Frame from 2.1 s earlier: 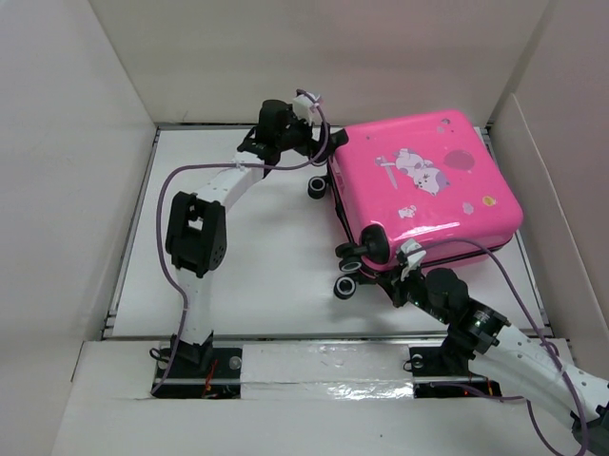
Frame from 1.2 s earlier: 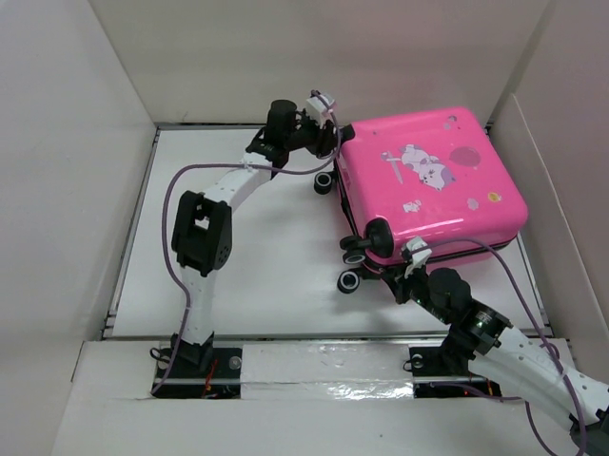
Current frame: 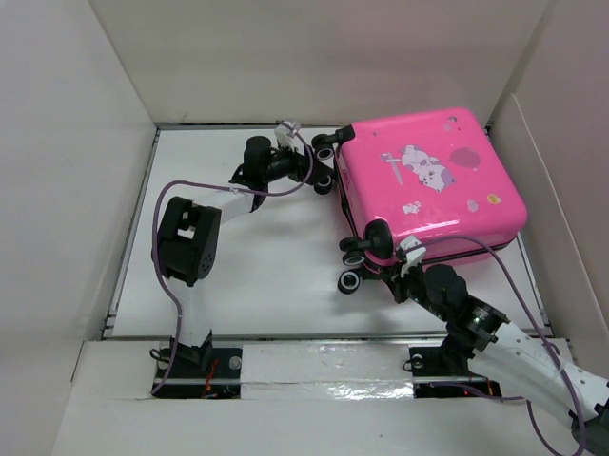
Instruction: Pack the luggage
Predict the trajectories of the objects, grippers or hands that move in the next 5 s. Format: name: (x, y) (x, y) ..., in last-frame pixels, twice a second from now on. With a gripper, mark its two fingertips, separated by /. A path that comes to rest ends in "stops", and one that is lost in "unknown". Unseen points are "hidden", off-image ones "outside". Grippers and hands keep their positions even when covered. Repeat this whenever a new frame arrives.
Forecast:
pink wheeled suitcase: (424, 192) (424, 192) (424, 192) (424, 193) (385, 190) (350, 187) (327, 184) (321, 183) stops
robot's left gripper: (312, 161)/(331, 169) (317, 143)/(334, 141) (319, 151)/(333, 147) (327, 150)/(336, 146) (283, 172)/(293, 167) (249, 216)/(260, 212) (294, 234)/(296, 234) (320, 254)/(336, 270) (323, 256)/(343, 272) (332, 257)/(345, 268) (332, 255)/(346, 264)
robot's right gripper: (377, 274)/(377, 274) (377, 274)/(377, 274) (377, 274)/(377, 274) (377, 273)/(377, 273) (375, 278)/(375, 278) (383, 252)/(383, 252) (348, 261)/(348, 261) (372, 232)/(372, 232) (348, 274)/(357, 264) (341, 270)/(349, 260) (342, 265)/(351, 257)

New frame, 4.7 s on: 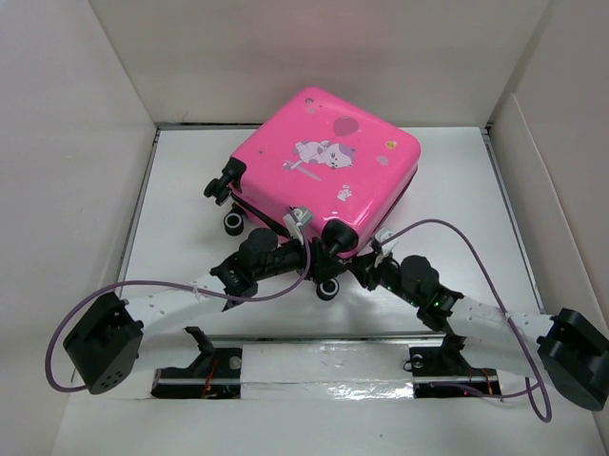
pink wheeled suitcase: (321, 182) (321, 181) (326, 177) (332, 172) (338, 169) (342, 167) (344, 168) (344, 168) (347, 168) (356, 169) (359, 170)
robot's left gripper: (332, 256)/(346, 266) (332, 255)/(346, 264) (332, 255)/(346, 264) (362, 242)/(373, 245) (381, 238)/(392, 238) (356, 222)/(380, 221) (229, 189)/(259, 176) (229, 188)/(265, 185) (250, 180)/(267, 183) (275, 209)/(289, 209) (278, 214)/(290, 213)
robot's right gripper: (344, 264)/(348, 260) (344, 263)/(349, 259) (340, 263)/(340, 263) (343, 253)/(343, 253) (348, 245)/(348, 245) (355, 257)/(355, 257) (359, 256)/(359, 256) (355, 253)/(355, 253) (359, 248)/(359, 248) (386, 224)/(388, 223) (396, 250)/(396, 250)

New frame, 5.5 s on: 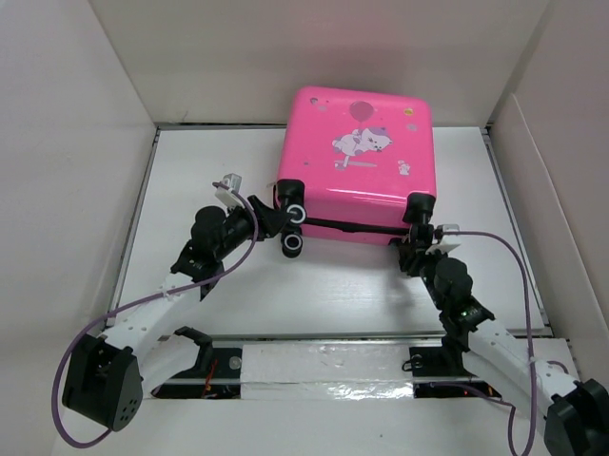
pink wheeled suitcase: (359, 171) (357, 171) (347, 170) (344, 169) (345, 170) (346, 170) (346, 170) (351, 168) (359, 167) stops
robot's left gripper: (280, 216)/(290, 215) (291, 226)/(293, 226) (294, 224)/(295, 224) (321, 223)/(322, 223) (401, 228)/(408, 232) (440, 212)/(446, 215) (351, 219)/(358, 221) (399, 234)/(406, 237) (426, 219)/(435, 224) (353, 221)/(369, 228) (274, 225)/(302, 225)
robot's right gripper: (400, 245)/(411, 244) (397, 236)/(405, 235) (398, 236)/(399, 235) (361, 245)/(364, 245) (382, 246)/(382, 246) (370, 251)/(370, 251) (378, 243)/(378, 243) (402, 244)/(402, 244) (398, 240)/(410, 242) (405, 230)/(425, 235) (408, 220)/(422, 222)

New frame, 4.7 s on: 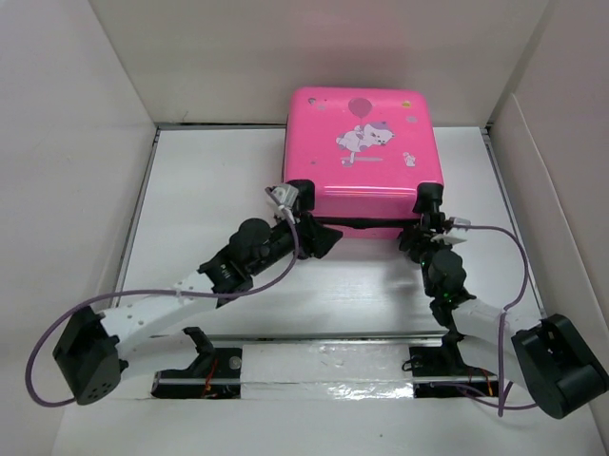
robot's left gripper: (324, 225)/(341, 232) (264, 221)/(293, 218) (297, 219)/(312, 221) (314, 218)/(324, 219) (308, 217)/(324, 219) (307, 217)/(322, 220) (309, 219)/(324, 224) (309, 221)/(324, 225) (315, 218)/(330, 222) (321, 220)/(333, 223) (310, 219)/(322, 220)
robot's right gripper: (407, 224)/(427, 228) (406, 218)/(420, 220) (391, 226)/(391, 226) (355, 226)/(355, 226) (416, 215)/(427, 217) (423, 226)/(438, 229) (417, 212)/(432, 213) (423, 206)/(423, 206) (366, 226)/(366, 226) (312, 236)/(312, 236) (281, 224)/(281, 224)

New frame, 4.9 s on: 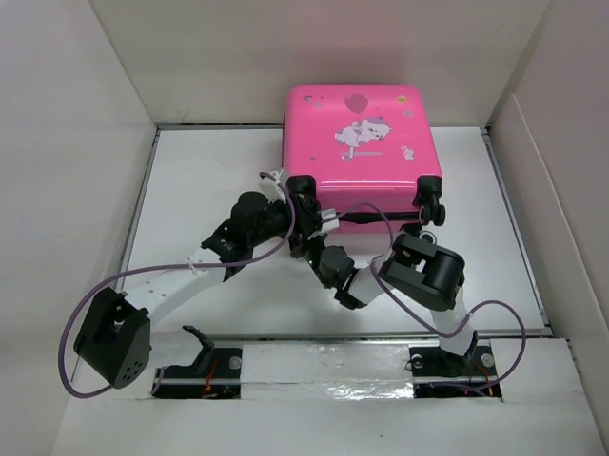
pink wheeled suitcase: (362, 163) (358, 162) (358, 162) (358, 162) (355, 161) (354, 161) stops
robot's left gripper: (312, 220)/(324, 221) (300, 215)/(321, 216) (267, 223)/(289, 223) (257, 231)/(273, 228) (271, 233)/(285, 231) (280, 234)/(291, 233) (282, 229)/(293, 226) (279, 222)/(291, 218) (275, 216)/(288, 212) stops
robot's right gripper: (283, 226)/(283, 226) (272, 241)/(290, 237) (317, 268)/(317, 268) (294, 216)/(316, 205) (292, 220)/(304, 213) (300, 196)/(300, 196) (288, 204)/(288, 204) (288, 211)/(288, 211) (291, 210)/(303, 202) (266, 206)/(288, 190) (267, 200)/(287, 189)

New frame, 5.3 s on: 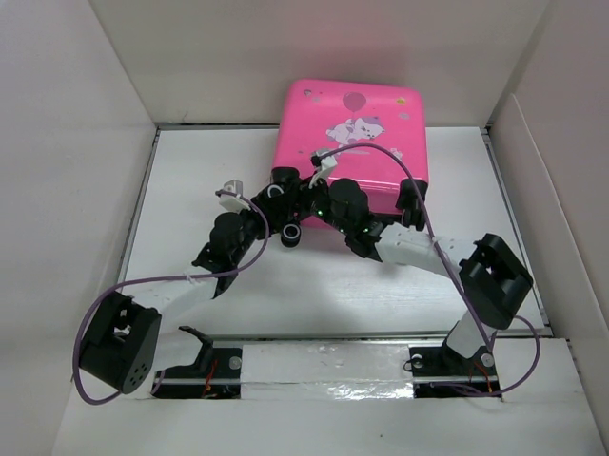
pink wheeled suitcase: (349, 160) (353, 161) (355, 162) (357, 163) (357, 163) (358, 163) (360, 164) stops
robot's left gripper: (273, 212)/(285, 208) (271, 211)/(283, 209) (281, 223)/(288, 223) (276, 223)/(285, 221) (277, 215)/(286, 214) (286, 212)/(294, 211) (291, 214)/(298, 213) (305, 222)/(312, 221) stops
robot's right gripper: (270, 198)/(283, 192) (283, 201)/(293, 197) (310, 210)/(314, 209) (311, 210)/(321, 205) (285, 210)/(298, 200) (307, 213)/(322, 204) (310, 214)/(329, 205) (300, 227)/(310, 224) (305, 211)/(316, 204) (298, 205)/(311, 197) (301, 203)/(313, 198)

